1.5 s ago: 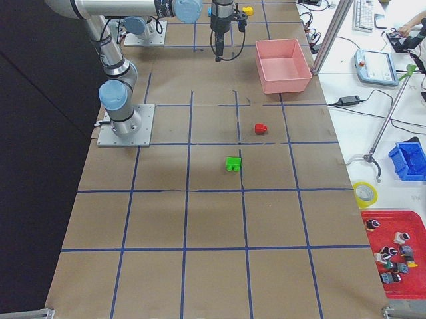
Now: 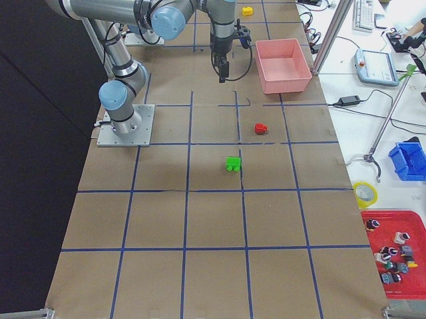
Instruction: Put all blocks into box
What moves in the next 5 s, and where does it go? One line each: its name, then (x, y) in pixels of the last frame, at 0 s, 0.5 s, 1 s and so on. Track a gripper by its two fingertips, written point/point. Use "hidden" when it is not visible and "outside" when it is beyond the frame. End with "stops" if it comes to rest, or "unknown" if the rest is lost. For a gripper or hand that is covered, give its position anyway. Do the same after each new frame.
robot's left gripper: outside outside outside outside outside (223, 2)/(220, 8) (221, 10)/(218, 15) (218, 12)/(216, 17) stops
robot's right gripper: (217, 67)/(222, 82) (217, 76)/(223, 92) (222, 101)/(228, 118) (228, 132)/(234, 151) (236, 151)/(241, 169) (235, 152)/(236, 171) (238, 152)/(235, 169) (239, 153)/(236, 170) (236, 156)/(234, 172) (234, 158)/(231, 174) (234, 162)/(232, 173)

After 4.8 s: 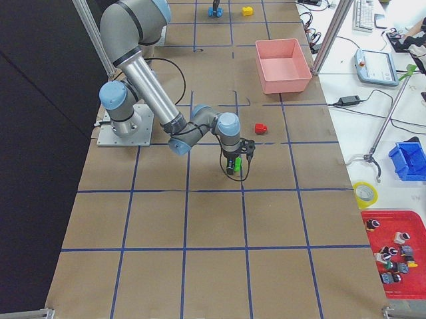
green block: (234, 164) (235, 159) (236, 154) (269, 109) (301, 65) (303, 49) (300, 53) (295, 69) (294, 74) stops
blue block: (214, 12) (217, 10) (219, 8) hidden hidden hidden hidden (270, 4) (272, 16) (275, 33) (278, 51)
robot's left gripper: (217, 14)/(216, 17) (219, 11)/(219, 13) (221, 10)/(221, 10) (227, 1)/(227, 1) outside outside outside (271, 5)/(271, 5) (277, 15)/(277, 16) (281, 37)/(281, 38) (281, 45)/(282, 46)
robot's right gripper: (234, 160)/(231, 174) (234, 162)/(233, 173) (237, 149)/(237, 160) (267, 107)/(270, 118) (300, 65)/(303, 76) (306, 41)/(308, 53) (299, 38)/(300, 54) (292, 46)/(293, 61) (281, 77)/(284, 92) (267, 105)/(269, 120) (260, 116)/(259, 130)

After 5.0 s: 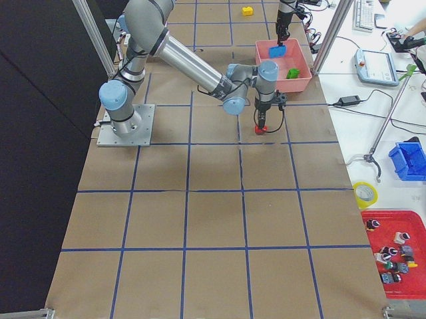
red block: (260, 128) (261, 128) (262, 128) (263, 128) (275, 100) (285, 76) (293, 62) (296, 55) (289, 61) (283, 67) (278, 70)
robot's left gripper: (281, 45)/(282, 46) (281, 27)/(288, 34) (278, 1)/(284, 8) outside outside outside outside/(253, 6) (249, 6)/(253, 13) (246, 10)/(250, 17) stops
robot's right gripper: (260, 116)/(259, 130) (259, 122)/(259, 135) (258, 124)/(258, 135) (260, 127)/(260, 132) (268, 107)/(268, 113) (286, 69)/(286, 75) (298, 54)/(298, 60) (289, 50)/(289, 63) (282, 49)/(281, 64) (266, 51)/(264, 67) (246, 60)/(247, 74)

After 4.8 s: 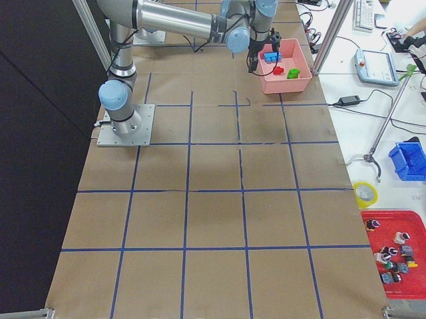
yellow block: hidden hidden hidden hidden (274, 11) (275, 35) (276, 59) (276, 66) stops
robot's left gripper: (245, 9)/(249, 16) (246, 10)/(248, 13) (252, 2)/(253, 5) outside (276, 17)/(277, 19) (279, 46)/(280, 49) (279, 42)/(283, 49) (269, 16)/(272, 24) outside/(241, 2) outside outside
robot's right gripper: (251, 57)/(251, 72) (240, 61)/(241, 74) (234, 53)/(236, 66) (237, 46)/(237, 59) (225, 39)/(224, 51) (219, 43)/(219, 56) stops

